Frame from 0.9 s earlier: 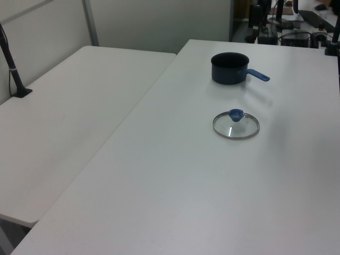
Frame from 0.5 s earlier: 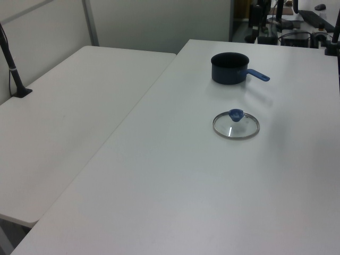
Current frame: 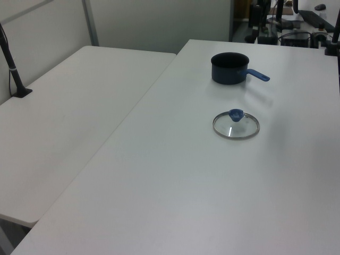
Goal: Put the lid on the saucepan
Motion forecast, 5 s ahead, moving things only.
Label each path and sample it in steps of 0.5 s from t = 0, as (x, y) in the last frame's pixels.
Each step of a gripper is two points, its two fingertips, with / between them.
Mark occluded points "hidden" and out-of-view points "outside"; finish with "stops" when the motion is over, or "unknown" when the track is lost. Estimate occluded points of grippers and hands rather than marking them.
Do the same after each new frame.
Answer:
glass lid with blue knob: (236, 124) (236, 124) (236, 124) (237, 124) (238, 125) (240, 125) (240, 125) (238, 122) (232, 88) (229, 47) (224, 48)
gripper: (262, 27)/(255, 36) (264, 39)/(265, 48) (252, 81)/(253, 92) (236, 110)/(237, 124) (230, 113)/(230, 123) (237, 108)/(236, 122) (241, 107)/(241, 122) (241, 111)/(241, 122) (234, 80)/(233, 91) (233, 34)/(231, 43) (230, 39)/(227, 47)

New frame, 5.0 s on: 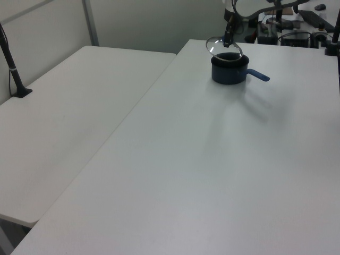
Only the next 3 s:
glass lid with blue knob: (224, 48) (229, 50) (232, 56) (235, 59) stops
gripper: (230, 39)/(226, 47) (234, 40)/(230, 49) (237, 47)/(234, 55) (238, 49)/(235, 59) (241, 32)/(235, 44) (254, 22)/(244, 29) (271, 28)/(263, 36)

